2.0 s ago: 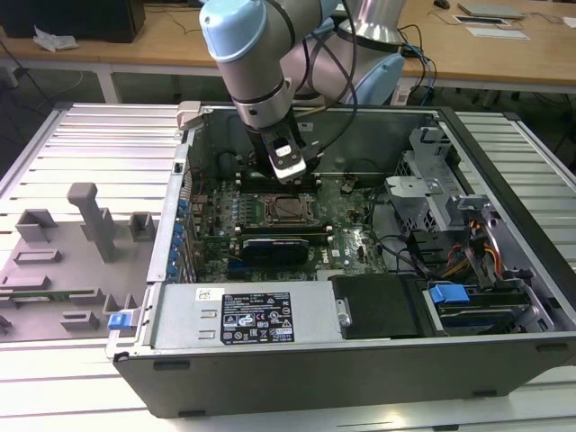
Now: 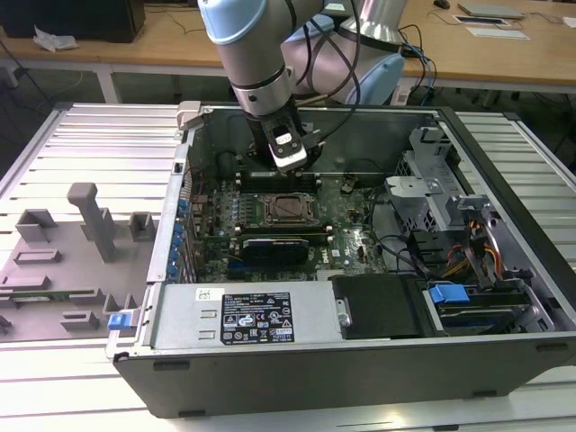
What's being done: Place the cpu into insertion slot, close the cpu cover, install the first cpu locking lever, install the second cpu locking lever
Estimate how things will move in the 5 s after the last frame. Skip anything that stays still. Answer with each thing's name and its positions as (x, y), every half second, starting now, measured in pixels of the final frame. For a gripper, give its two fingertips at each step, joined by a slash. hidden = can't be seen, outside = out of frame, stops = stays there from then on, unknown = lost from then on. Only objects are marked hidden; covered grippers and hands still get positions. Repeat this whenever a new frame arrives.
gripper: (296, 184)/(296, 184) (292, 185)/(291, 185) (289, 188)/(289, 188) (283, 196)/(283, 196) (282, 201)/(281, 201) (287, 203)/(286, 203) stops

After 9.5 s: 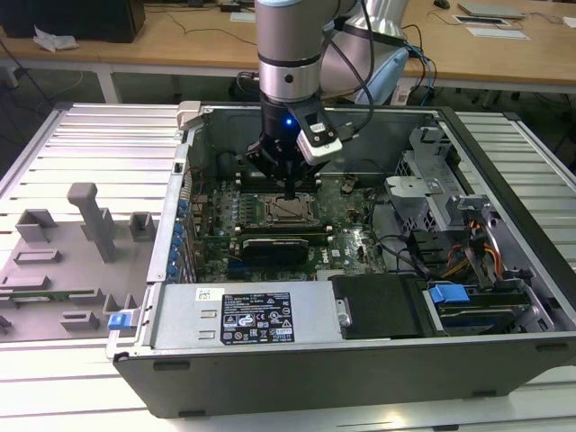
gripper: (290, 197)/(290, 197) (291, 203)/(291, 203) (291, 208)/(291, 208) (291, 212)/(290, 212) (284, 215)/(283, 215) (281, 217)/(281, 217) (279, 216)/(279, 216) (278, 215)/(278, 215) (278, 215)/(277, 215) (273, 217)/(273, 217) (271, 219)/(271, 219)

